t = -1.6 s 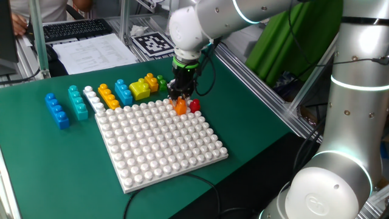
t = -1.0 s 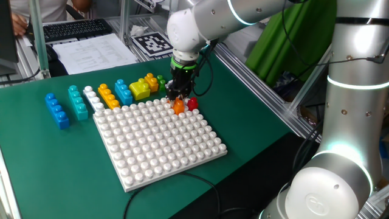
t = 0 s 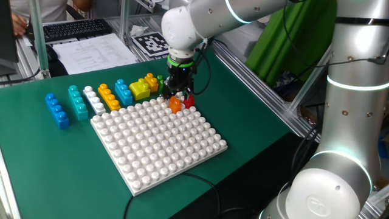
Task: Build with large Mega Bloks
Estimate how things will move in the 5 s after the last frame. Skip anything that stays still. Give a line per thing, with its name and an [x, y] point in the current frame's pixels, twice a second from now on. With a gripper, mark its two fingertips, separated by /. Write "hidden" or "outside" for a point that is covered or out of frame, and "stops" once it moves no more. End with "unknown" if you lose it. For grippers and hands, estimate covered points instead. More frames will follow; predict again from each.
gripper: [168, 104]/[184, 100] [160, 95]/[178, 91] [158, 83]/[176, 79] [159, 76]/[174, 73] [162, 75]/[166, 74] [163, 76]/[163, 76] [163, 75]/[163, 75] [162, 76]/[162, 76] [160, 76]/[163, 76] [154, 77]/[167, 75] [154, 78]/[166, 76]

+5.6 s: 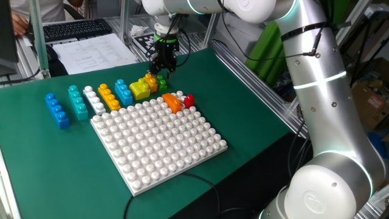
green two-stud block: [162, 83] [162, 83] [163, 83] [162, 80] [163, 77] [164, 78] [166, 82] [167, 82] [167, 83] [168, 82] [172, 78]
gripper: [154, 80]/[166, 79] [156, 81]/[164, 80] [158, 81]/[162, 81] [159, 77]/[163, 77] [160, 75]/[165, 74] [160, 76]/[165, 76] [162, 80]/[168, 79] stops

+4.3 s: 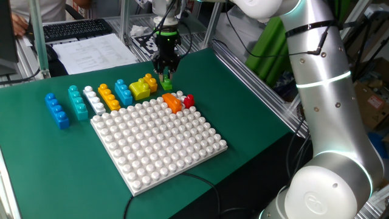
green two-stud block: [167, 83] [171, 80] [175, 77] [178, 75] [178, 76] [178, 75] [177, 75] [175, 76] [171, 80] [165, 86] [163, 88]
gripper: [162, 81]/[168, 80] [162, 80]/[167, 80] [169, 77]/[174, 76] [174, 73]/[178, 72] [174, 74]/[179, 73] [175, 75]/[179, 74] [174, 73]/[178, 73] [170, 73]/[175, 73] [169, 82]/[175, 82] [160, 77]/[166, 77] [159, 87]/[165, 88]

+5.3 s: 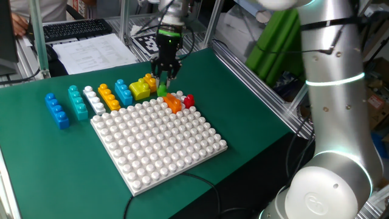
green two-stud block: [162, 89] [162, 90] [162, 90] [163, 93] [162, 96] stops
gripper: [159, 87]/[164, 87] [158, 87]/[163, 87] [157, 88]/[163, 88] [159, 92]/[165, 91] [159, 95]/[164, 94] stops

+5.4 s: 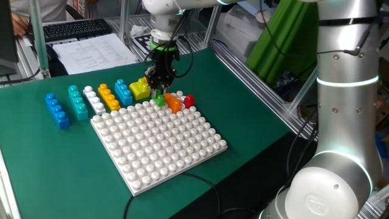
gripper: [155, 96]/[160, 95] [154, 99]/[159, 98] [152, 99]/[157, 97] [152, 99]/[158, 98] [151, 100]/[156, 98] [151, 102]/[156, 100] [151, 103]/[156, 102] [151, 103]/[156, 102] [150, 104]/[156, 102] [149, 102]/[158, 100] [150, 95]/[156, 94]

